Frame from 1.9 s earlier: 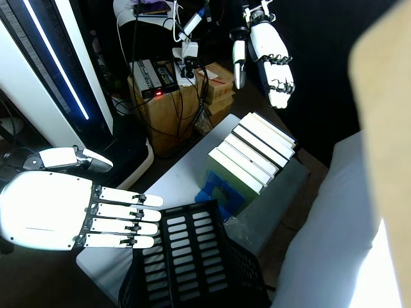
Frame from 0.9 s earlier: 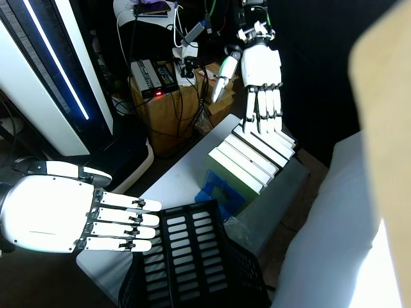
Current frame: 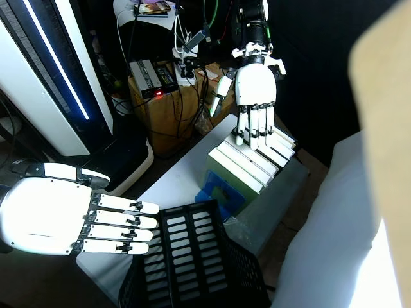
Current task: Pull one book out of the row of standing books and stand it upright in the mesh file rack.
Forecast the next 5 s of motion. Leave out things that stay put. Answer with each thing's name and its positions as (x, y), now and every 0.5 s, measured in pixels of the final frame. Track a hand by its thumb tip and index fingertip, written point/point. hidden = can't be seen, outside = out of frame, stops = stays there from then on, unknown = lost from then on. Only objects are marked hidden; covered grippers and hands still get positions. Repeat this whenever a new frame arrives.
cream-white book: (239, 166) (238, 165) (233, 161) (226, 157) (222, 154) (220, 151) stops
left robot hand: (109, 182)/(159, 209) (108, 183)/(158, 210) (107, 184)/(157, 211) (106, 184)/(156, 213) (106, 185)/(156, 214) (107, 185)/(157, 213) (107, 185)/(157, 213) (110, 163)/(163, 176) (149, 142)/(187, 141) (168, 128)/(200, 125) (175, 125)/(206, 123)
right robot hand: (211, 116)/(239, 144) (207, 116)/(235, 142) (198, 107)/(226, 134) (188, 98)/(211, 122) (179, 93)/(200, 118) (173, 90)/(193, 120) (179, 85)/(194, 114) (213, 77)/(244, 101) (248, 69)/(291, 81) (256, 68)/(300, 79) (263, 66)/(305, 77)

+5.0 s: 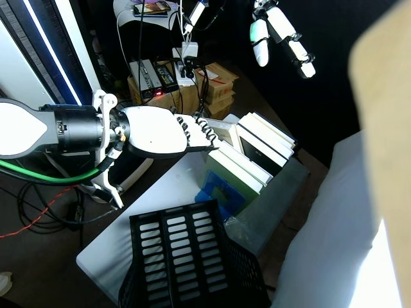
left robot hand: (175, 125)/(206, 123) (182, 121)/(211, 120) (186, 117)/(212, 112) (187, 114)/(213, 105) (188, 116)/(214, 104) (190, 122)/(211, 117) (192, 123)/(214, 120) (194, 124)/(215, 120) (194, 125)/(216, 121) (198, 125)/(219, 121) (198, 125)/(219, 121)
right robot hand: (263, 66)/(305, 77) (268, 68)/(310, 76) (266, 70)/(305, 79) (265, 69)/(304, 76) (267, 66)/(306, 73) (270, 64)/(308, 69) (271, 63)/(309, 68) (271, 62)/(310, 67) (272, 61)/(310, 66) (272, 61)/(310, 66) (275, 58)/(312, 62)

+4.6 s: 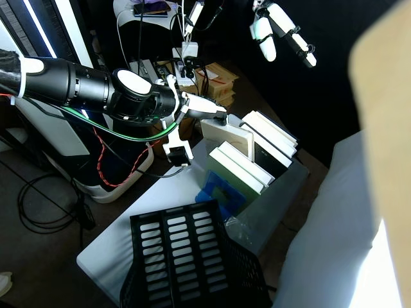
cream-white book: (227, 151) (225, 152) (224, 152) (223, 152) (223, 153) (221, 153) (220, 153) (219, 153) (219, 157) (221, 158) (224, 157)
left robot hand: (199, 125)/(220, 121) (198, 125)/(219, 122) (197, 125)/(218, 122) (195, 125)/(217, 122) (193, 127)/(214, 124) (190, 129)/(211, 125) (188, 131)/(210, 126) (186, 133)/(208, 128) (184, 137)/(208, 128) (182, 137)/(209, 124) (182, 136)/(210, 121)
right robot hand: (272, 61)/(310, 66) (276, 57)/(313, 61) (280, 53)/(316, 56) (281, 50)/(317, 53) (281, 49)/(317, 53) (282, 50)/(317, 53) (283, 50)/(319, 54) (285, 51)/(322, 56) (283, 57)/(321, 63) (283, 60)/(322, 68) (283, 62)/(323, 70)

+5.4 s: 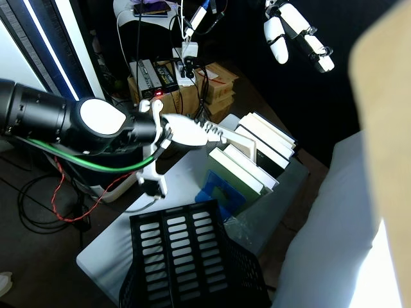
cream-white book: (227, 155) (227, 155) (227, 155) (228, 155) (227, 155) (227, 154) (225, 155) (225, 155) (224, 155) (221, 150) (221, 150)
green hardcover book: (230, 183) (230, 183) (230, 183) (230, 183) (230, 183) (230, 183) (229, 184) (229, 184) (229, 184) (226, 187) (223, 190)
black hardcover book: (254, 158) (254, 158) (253, 158) (253, 155) (254, 151) (254, 151) (254, 150) (254, 150) (254, 150) (247, 158) (247, 151)
left robot hand: (182, 137)/(212, 126) (196, 128)/(227, 112) (201, 132)/(232, 115) (204, 136)/(234, 118) (205, 137)/(235, 116) (204, 137)/(234, 118) (205, 140)/(229, 125) (205, 141)/(228, 127) (205, 141)/(227, 128) (202, 138)/(220, 130) (200, 137)/(217, 130)
right robot hand: (284, 63)/(323, 71) (285, 62)/(324, 69) (290, 59)/(329, 63) (293, 55)/(331, 56) (293, 54)/(331, 55) (292, 54)/(331, 55) (292, 53)/(331, 54) (292, 53)/(330, 54) (291, 53)/(330, 54) (294, 47)/(333, 46) (293, 44)/(331, 44)

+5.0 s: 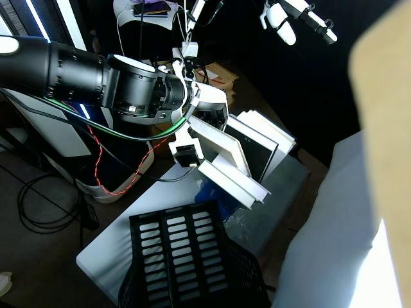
cream-white book: (221, 150) (224, 147) (232, 146) (231, 151) (218, 165) (194, 197) (168, 230) (159, 243) (160, 242) (165, 240) (168, 238)
left robot hand: (200, 137)/(217, 130) (201, 132)/(221, 126) (202, 132)/(228, 122) (201, 137)/(233, 125) (188, 146)/(228, 133) (155, 167)/(201, 153) (125, 197)/(170, 189) (124, 210)/(163, 205) (133, 213)/(167, 207) (140, 213)/(171, 208) (145, 212)/(175, 207)
right robot hand: (293, 44)/(331, 44) (292, 45)/(330, 44) (291, 47)/(329, 46) (291, 50)/(321, 56) (290, 55)/(309, 68) (287, 59)/(306, 72) (286, 59)/(306, 73) (284, 62)/(303, 75) (282, 63)/(300, 77) stops

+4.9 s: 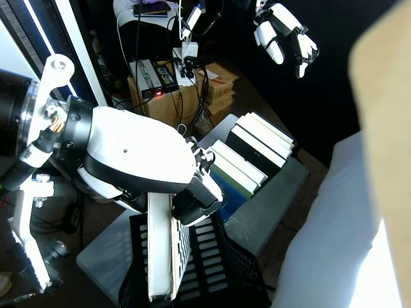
cream-white book: (168, 239) (168, 237) (167, 239) (167, 239) (166, 240) (164, 244) (167, 241) (179, 234) (195, 236) (200, 244) (198, 252)
left robot hand: (145, 212)/(175, 207) (145, 212)/(175, 207) (145, 212)/(174, 208) (144, 213)/(173, 208) (143, 214)/(173, 209) (144, 216)/(168, 213) (148, 213)/(173, 210) (160, 210)/(189, 203) (177, 213)/(204, 208) (187, 222)/(212, 220) (190, 234)/(216, 233)
right robot hand: (281, 64)/(299, 78) (281, 64)/(299, 78) (281, 64)/(299, 78) (281, 64)/(299, 78) (275, 67)/(297, 77) (272, 70)/(298, 77) stops

